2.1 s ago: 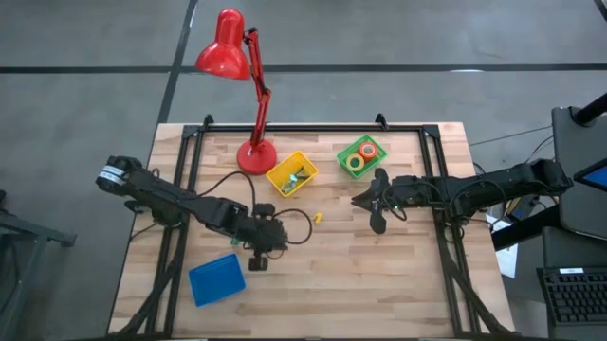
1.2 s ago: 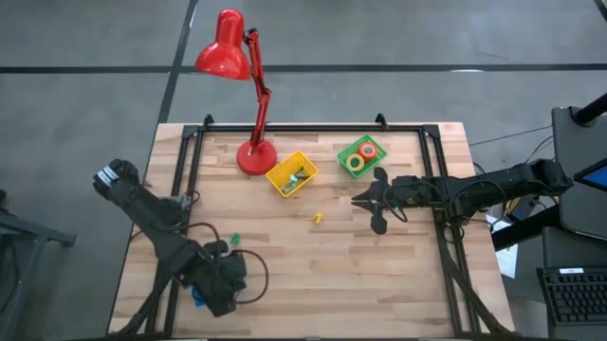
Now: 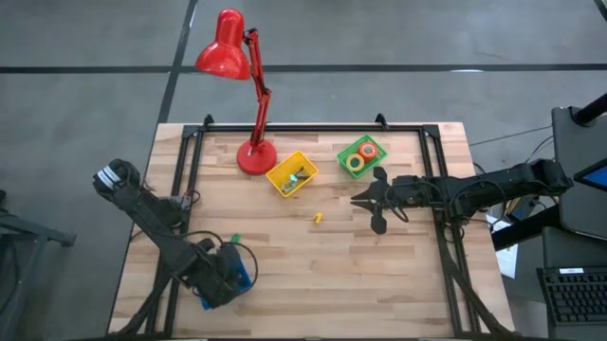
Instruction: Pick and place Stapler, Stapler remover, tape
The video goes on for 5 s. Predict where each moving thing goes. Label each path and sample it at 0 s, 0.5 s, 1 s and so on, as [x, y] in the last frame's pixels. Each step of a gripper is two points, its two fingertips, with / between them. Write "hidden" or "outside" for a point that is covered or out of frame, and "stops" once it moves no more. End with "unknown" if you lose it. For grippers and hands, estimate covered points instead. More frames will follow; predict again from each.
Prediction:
robot's left gripper: [230, 273]/[233, 279] [238, 229]/[246, 236] [236, 233]/[245, 238] [234, 237]/[243, 242] [238, 238]/[242, 241] [246, 240]/[249, 243] [242, 267]/[244, 271] [231, 279]/[234, 282] [230, 278]/[233, 283] [232, 274]/[238, 281] [235, 273]/[242, 282]

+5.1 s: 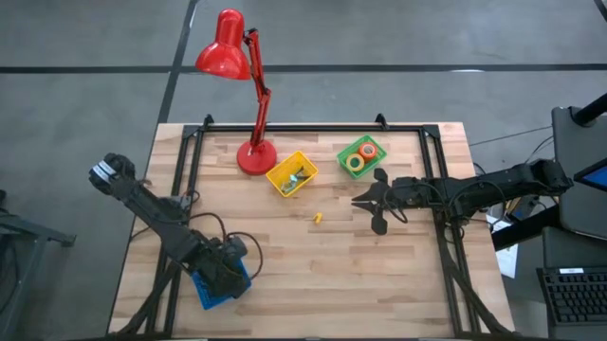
yellow staple remover: [318, 218] [318, 218] [318, 218] [318, 218] hidden hidden hidden hidden hidden [237, 284] [232, 278]
robot's left gripper: [240, 270]/[246, 279] [278, 229]/[285, 238] [308, 211]/[315, 219] [319, 211]/[327, 220] [318, 210]/[326, 218] [317, 213]/[324, 221] [318, 214]/[322, 218] [317, 229]/[319, 233] [279, 271]/[280, 276] [233, 285]/[235, 290] [230, 280]/[235, 286]

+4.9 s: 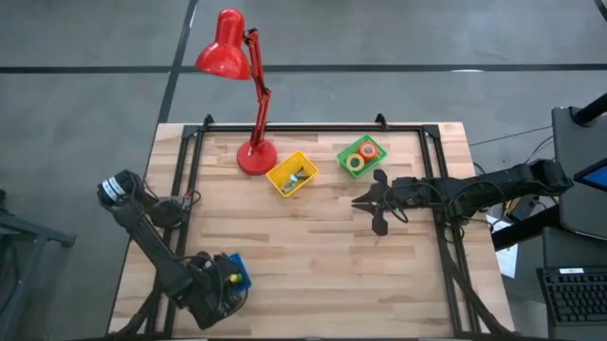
yellow staple remover: [232, 278] hidden hidden [232, 291] stops
robot's left gripper: [231, 281]/[235, 286] [235, 271]/[242, 282] [271, 242]/[272, 243] [300, 209]/[300, 209] [266, 195]/[266, 195] [249, 197]/[249, 197] [240, 194]/[240, 195] stops
robot's right gripper: [352, 205]/[352, 203] [352, 205]/[352, 202] [348, 208]/[348, 206] [338, 205]/[338, 205] [360, 198]/[360, 197] [371, 198]/[371, 198] [378, 197]/[378, 197] stops

